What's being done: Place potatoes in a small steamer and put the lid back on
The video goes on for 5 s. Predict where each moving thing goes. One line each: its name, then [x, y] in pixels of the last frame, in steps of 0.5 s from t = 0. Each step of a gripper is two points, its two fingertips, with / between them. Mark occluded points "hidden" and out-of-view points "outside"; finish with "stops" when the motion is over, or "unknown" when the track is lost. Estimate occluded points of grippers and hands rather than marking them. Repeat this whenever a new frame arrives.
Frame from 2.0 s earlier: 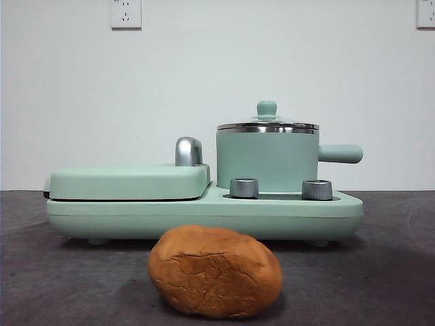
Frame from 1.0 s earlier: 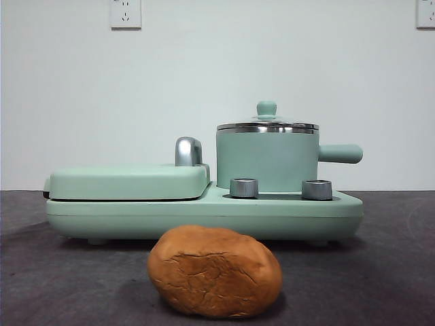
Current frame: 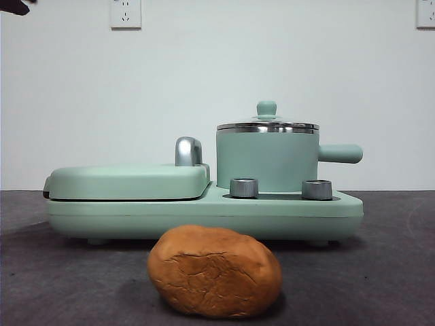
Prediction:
glass pot lid with green knob: [268, 120] [268, 120] [268, 120] [268, 120] [268, 120] [268, 120] [268, 120] [268, 120] [268, 120] [268, 116] [254, 65]
left gripper: [28, 12]/[36, 1] [51, 12]/[68, 0] [106, 23]/[129, 8] [186, 45]/[211, 32] [243, 78]/[269, 69] [257, 100]/[283, 93] [258, 110]/[284, 104] [260, 114]/[282, 110] [271, 114]/[279, 111] [273, 110]/[278, 107] [259, 51]/[264, 48]

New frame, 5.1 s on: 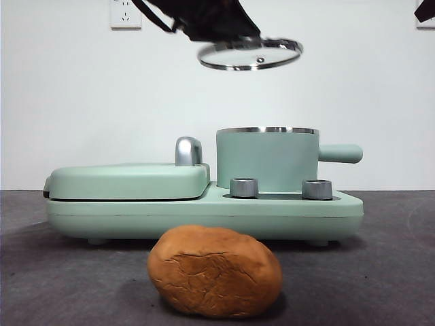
glass pot lid with green knob: [250, 52] [198, 0] [139, 0] [86, 0] [62, 0] stops
brown potato: [215, 272] [215, 272] [215, 272] [215, 272] [215, 272] [237, 186] [270, 40] [279, 23] [273, 85] hidden hidden
right gripper: [415, 14]/[421, 22] [406, 16]/[431, 19] [344, 48]/[364, 57] [273, 130]/[295, 130] [230, 254]/[260, 234] [241, 219]/[279, 198] [260, 88]/[307, 76] [271, 46]/[306, 42] [266, 91]/[298, 85] [262, 136]/[291, 130] [257, 141]/[287, 139]

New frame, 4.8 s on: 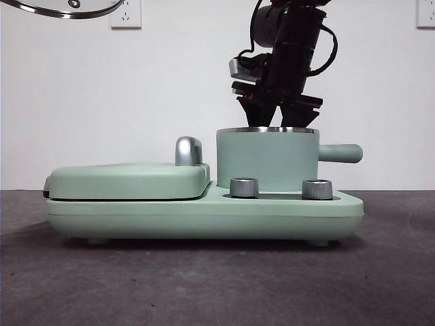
glass pot lid with green knob: [61, 0] [62, 0] [79, 6] [135, 23] [216, 57] [264, 93] [267, 107] [265, 117] stops
left gripper: outside outside outside outside [217, 44]/[227, 39] [268, 80]/[274, 76] [271, 96]/[277, 93] [270, 110]/[275, 107] stops
right gripper: [262, 155]/[289, 149] [251, 124]/[285, 127] outside outside outside outside outside outside outside outside outside

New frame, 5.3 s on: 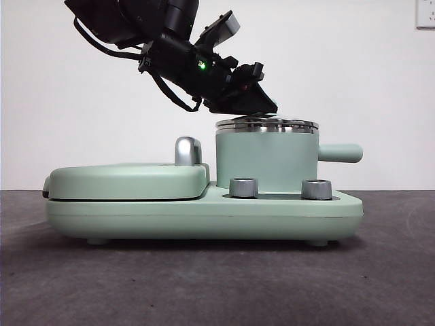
left gripper: [273, 113]/[277, 109] [253, 112]/[287, 107] [182, 55]/[212, 24] [63, 40]/[91, 5] [11, 3]/[14, 0] outside outside outside outside outside outside

